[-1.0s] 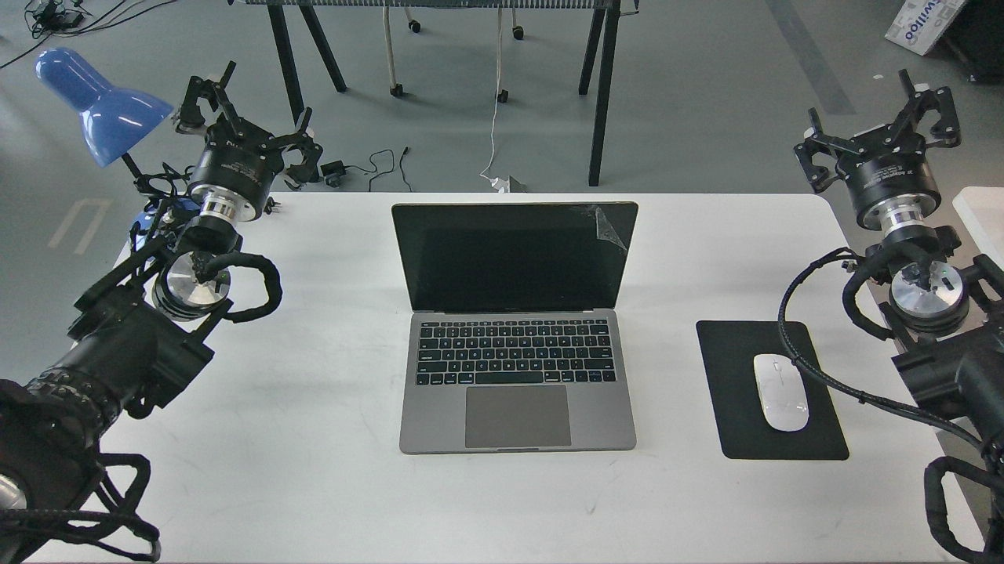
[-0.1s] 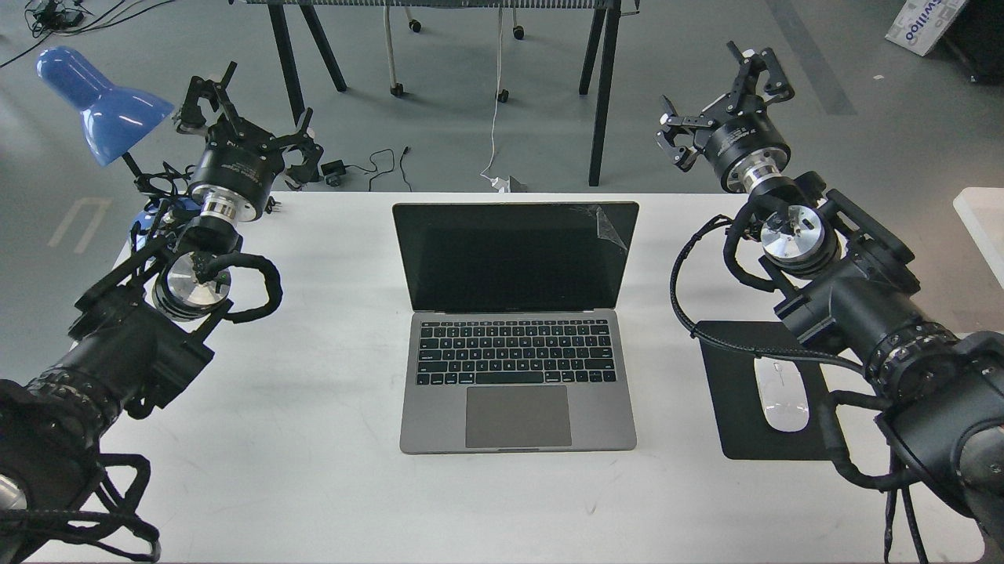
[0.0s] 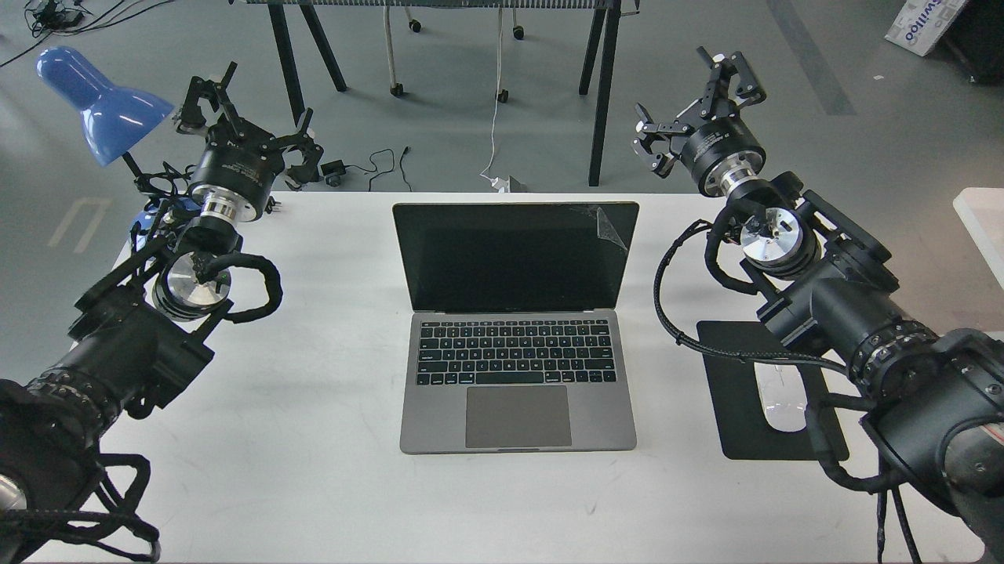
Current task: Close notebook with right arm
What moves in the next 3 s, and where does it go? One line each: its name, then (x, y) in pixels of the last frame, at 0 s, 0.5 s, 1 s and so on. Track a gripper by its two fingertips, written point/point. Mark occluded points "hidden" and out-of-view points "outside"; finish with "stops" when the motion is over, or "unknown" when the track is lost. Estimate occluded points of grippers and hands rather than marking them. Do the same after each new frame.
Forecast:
grey laptop: (516, 327) (516, 343) (516, 378) stops
robot's right gripper: (700, 53)/(642, 105) (639, 110)/(591, 167) (641, 180)/(598, 241) (605, 271)/(577, 333) (604, 336)/(591, 396) (619, 279)/(596, 340) (815, 70)/(740, 128)

